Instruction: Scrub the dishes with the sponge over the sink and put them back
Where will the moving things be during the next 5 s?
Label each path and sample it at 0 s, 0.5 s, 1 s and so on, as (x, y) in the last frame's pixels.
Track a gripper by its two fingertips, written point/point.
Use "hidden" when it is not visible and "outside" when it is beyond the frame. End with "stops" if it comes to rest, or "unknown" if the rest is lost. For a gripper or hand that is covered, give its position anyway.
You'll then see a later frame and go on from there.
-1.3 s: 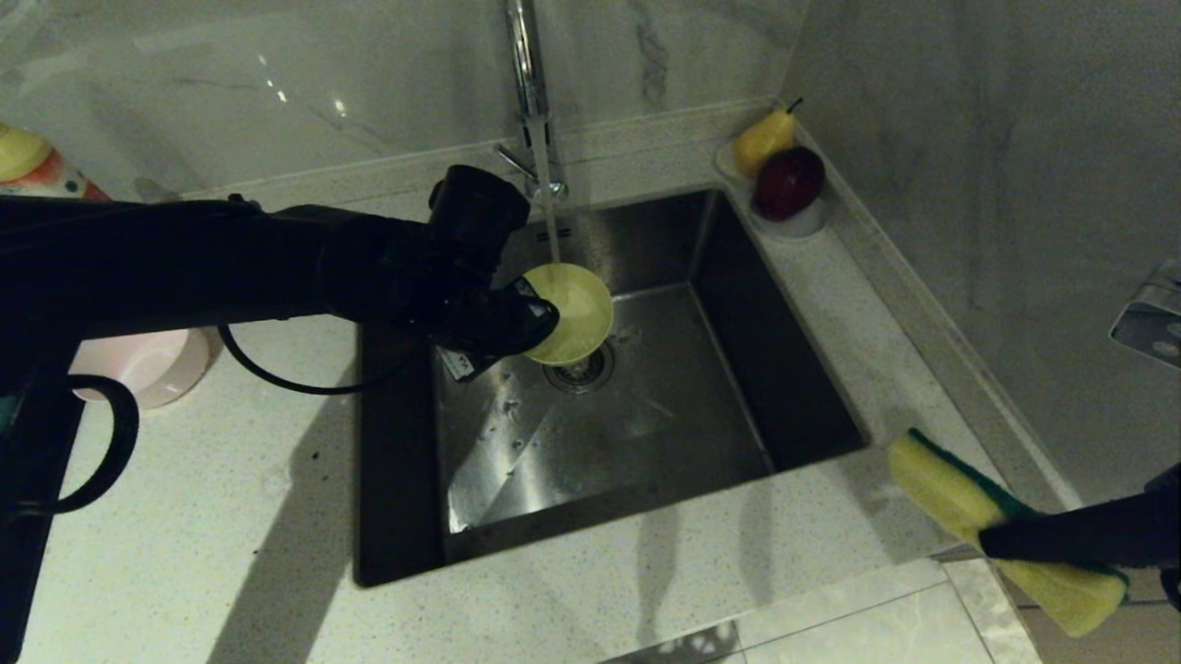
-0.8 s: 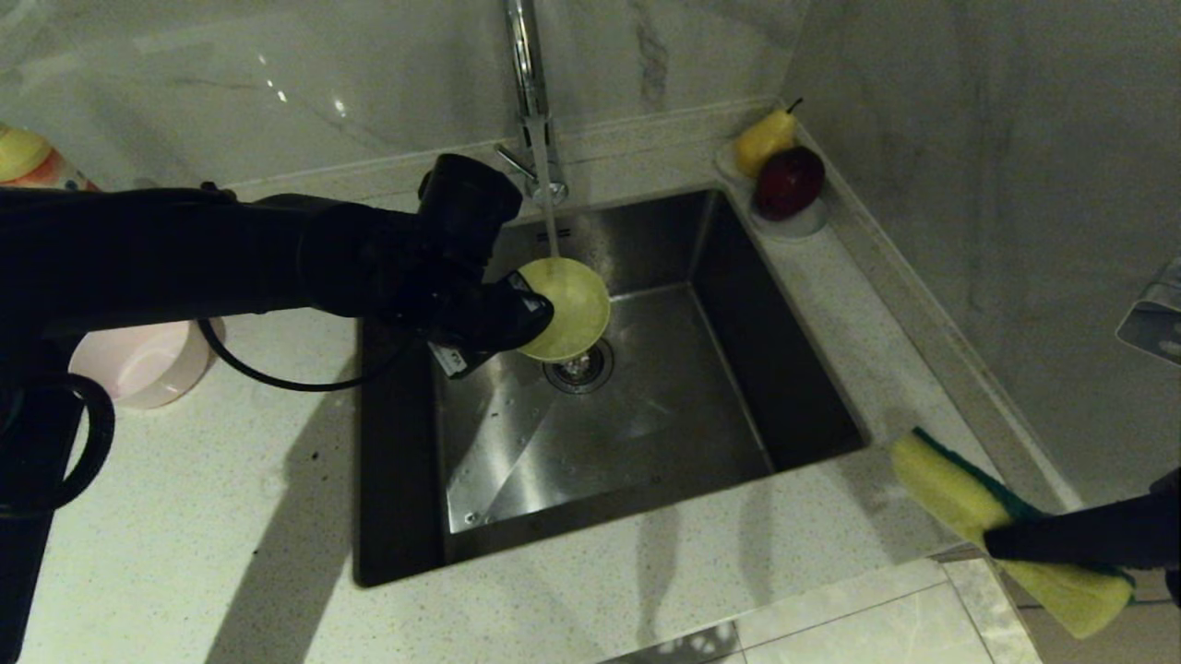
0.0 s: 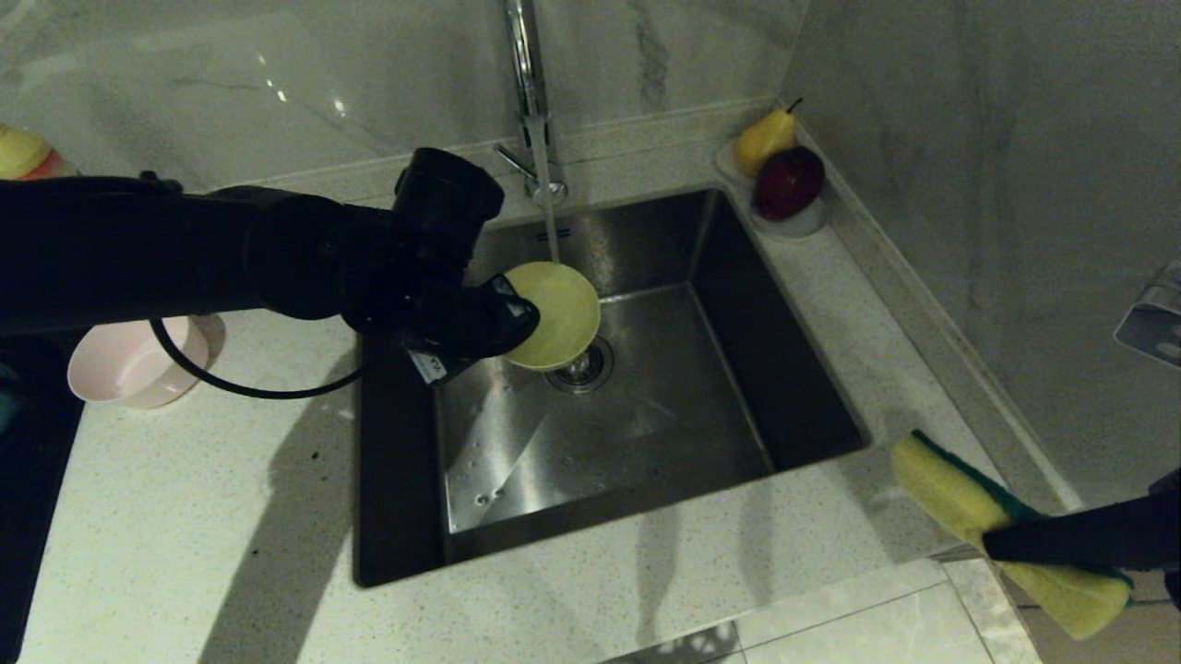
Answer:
yellow bowl: (546, 315) (499, 244) (453, 172) (415, 132) (416, 221) (417, 309) (424, 381) (454, 399) (493, 386) (502, 408) (502, 419)
yellow and green sponge: (1011, 533) (989, 517) (968, 501) (944, 494) (912, 518) (880, 543) (811, 557) (657, 537) (557, 500) (535, 464) (528, 444)
robot's left gripper: (499, 345)/(500, 345) (435, 275)/(436, 275) (386, 197)/(387, 197) (352, 111)/(353, 111) (323, 91)/(324, 91) (347, 233)/(349, 233) (385, 402)/(386, 402) (399, 377)/(401, 377) (434, 375)/(436, 375) (445, 391)/(447, 391) (451, 398)/(452, 398)
robot's right gripper: (992, 548)/(991, 549) (982, 542)/(982, 543) (958, 518)/(958, 519) (928, 501)/(928, 502) (929, 505)/(928, 506) (935, 524)/(934, 524) (790, 570)/(790, 570) (633, 562)/(635, 562) (548, 522)/(551, 522) (529, 490)/(531, 490) (527, 459)/(529, 459)

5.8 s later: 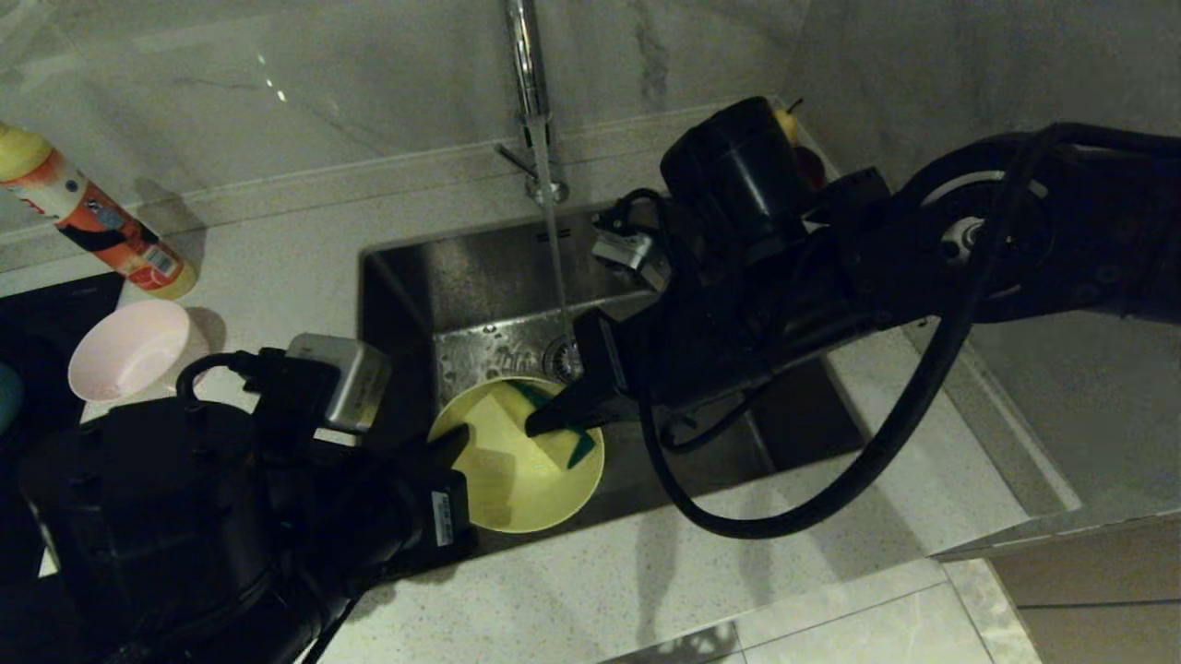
yellow bowl: (517, 454) (512, 449) (500, 432) (495, 434) (493, 434) (492, 433) (489, 427) (478, 409) (477, 411) (478, 408) (480, 395)
yellow and green sponge: (541, 426) (556, 425) (545, 456) (510, 478) (507, 474) (513, 465) (520, 462) (541, 466) (554, 418) (571, 359) (634, 297)
robot's left gripper: (459, 432)/(460, 432) (456, 427)/(457, 427) (445, 408)/(446, 408) (442, 410)/(443, 410) (440, 414)/(442, 414) (441, 421)/(443, 421) (435, 405)/(437, 406) (423, 390)/(424, 390) (420, 396)/(421, 397) (421, 404)/(423, 404) (424, 389)/(425, 389)
robot's right gripper: (534, 430)/(536, 431) (550, 432)/(552, 432) (545, 468)/(547, 469) (495, 503)/(498, 503) (538, 432)/(540, 432) (541, 400)/(543, 401) (507, 479)/(509, 479) (543, 489)/(545, 489) (556, 412)/(558, 413) (560, 374)/(562, 375) (615, 315)/(617, 317)

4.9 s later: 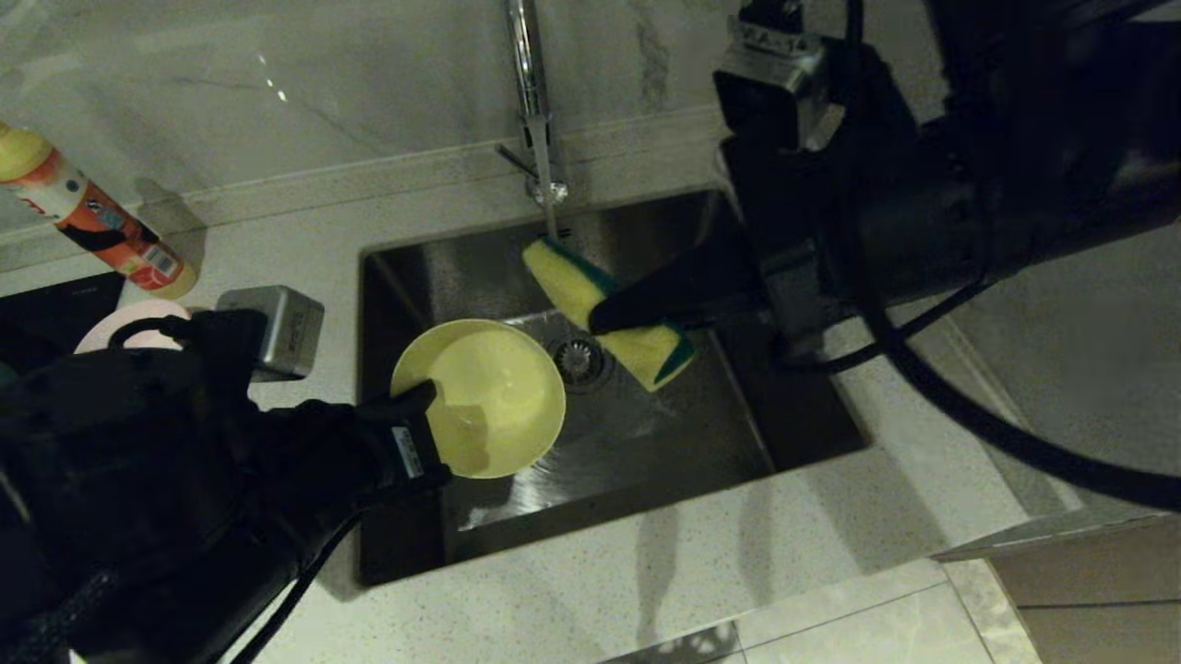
yellow bowl: (478, 398) (511, 372) (541, 347) (549, 334) (547, 327) (537, 315) (523, 300) (503, 271) (458, 190) (396, 114) (382, 129)
yellow and green sponge: (607, 314) (786, 286) (883, 313) (910, 328) (914, 338) (913, 347) (910, 356) (909, 363) (910, 359) (896, 342) (889, 351)
robot's left gripper: (423, 389)/(424, 389) (463, 381)/(464, 381) (496, 373)/(497, 372) (510, 362)/(511, 362) (506, 352)/(506, 351) (503, 368)/(504, 367) (494, 358)/(495, 358) (454, 300)/(455, 299) (408, 196)/(409, 196) (331, 114)/(332, 114) (271, 40)/(273, 40)
robot's right gripper: (596, 328)/(598, 329) (785, 282)/(786, 284) (880, 331)/(880, 332) (893, 347)/(893, 349) (896, 354)/(896, 356) (895, 357)/(895, 358) (893, 363)/(893, 365) (891, 377)/(891, 379) (891, 370)/(891, 372) (879, 355)/(879, 357) (864, 366)/(864, 367)

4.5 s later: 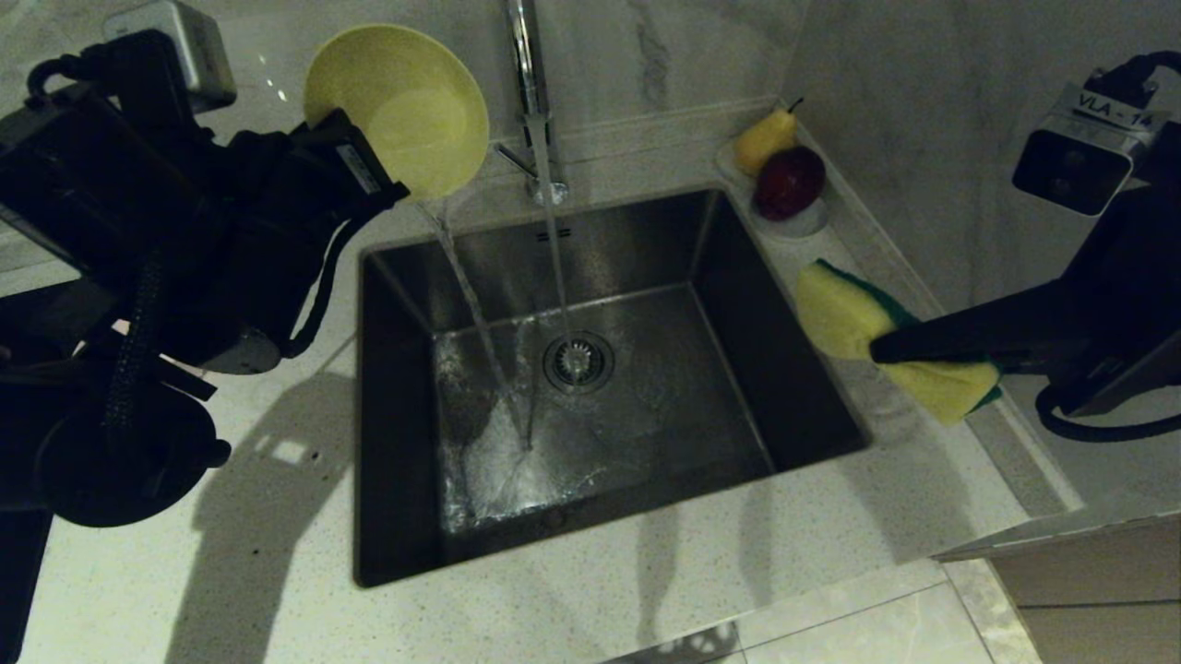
yellow bowl: (397, 112) (383, 128) (369, 144) (287, 215) (194, 294) (167, 387) (163, 434) (159, 447) stops
yellow and green sponge: (897, 341) (890, 351) (883, 360) (881, 368) (880, 374) (875, 375) (869, 377) (869, 378) (872, 378) (879, 375) (904, 352)
robot's left gripper: (337, 121)/(339, 121) (277, 46)/(279, 46) (297, 119)/(298, 118) (318, 288)/(320, 288) (152, 343)/(154, 343) (107, 444)/(108, 443) (113, 493)/(115, 491) (97, 517)/(121, 496) (30, 463)/(106, 395) (36, 272)/(87, 245) (205, 206)/(207, 206)
robot's right gripper: (879, 357)/(879, 358) (865, 365)/(865, 367) (865, 370)/(865, 372) (877, 380)/(877, 382) (868, 387)/(869, 389) (864, 388)/(864, 390) (858, 389)/(858, 390) (859, 390)/(859, 391) (859, 392)/(859, 393) (865, 388)/(866, 390) (893, 362)/(894, 363)

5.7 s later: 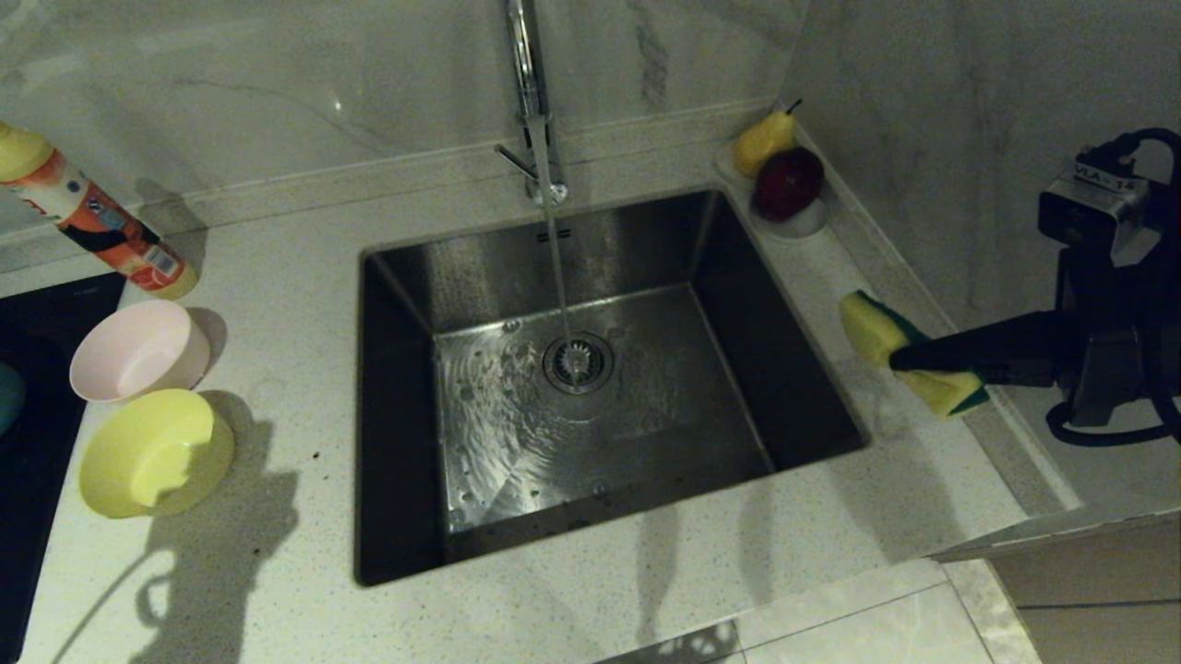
yellow and green sponge: (913, 352) (916, 354) (923, 354) (940, 367) (943, 424) (939, 468) (915, 461) (901, 437) (888, 413) (877, 395) (875, 387)
robot's right gripper: (898, 366)/(899, 367) (900, 369)/(901, 371) (909, 368)/(910, 369) (931, 376)/(931, 377) (941, 448)/(942, 448) (934, 488)/(936, 487) (920, 475)/(922, 475) (889, 453)/(891, 452) (888, 420)/(889, 420) (885, 407)/(887, 407) (883, 398)/(885, 398)

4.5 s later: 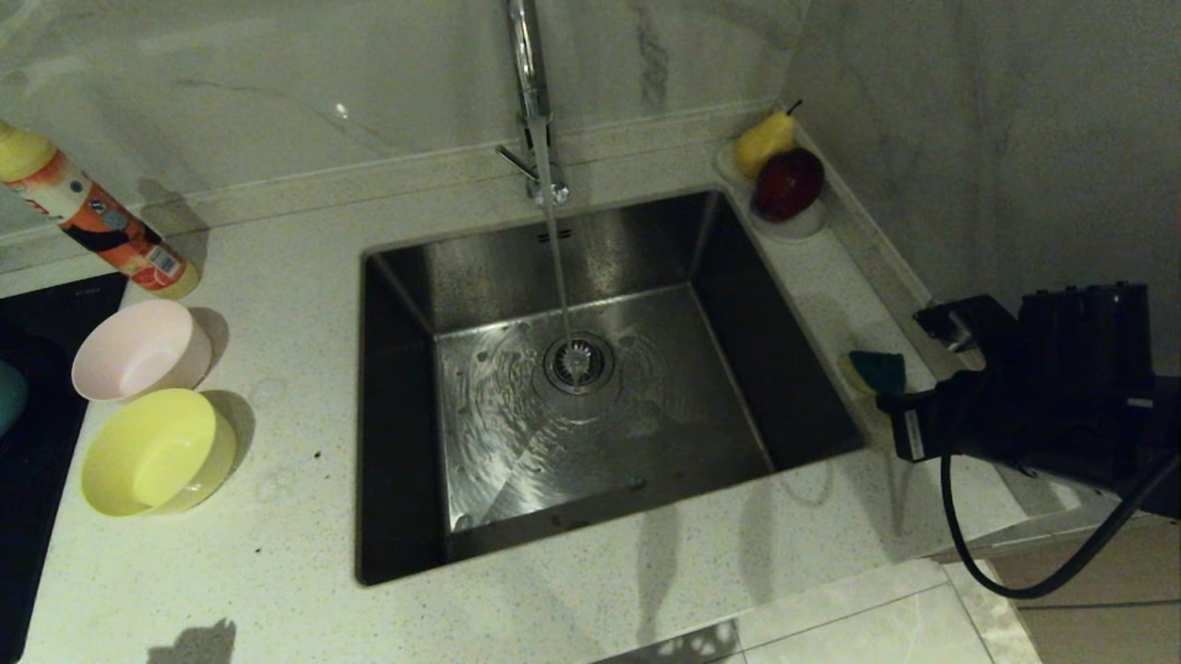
robot's right gripper: (885, 407)/(887, 406) (882, 398)/(884, 398) (877, 395)/(878, 395) (860, 398)/(897, 392) (846, 402)/(914, 389) (848, 382)/(929, 367) (913, 357)/(928, 354) (1030, 438)/(1032, 437) (1158, 601)/(1160, 599) outside outside

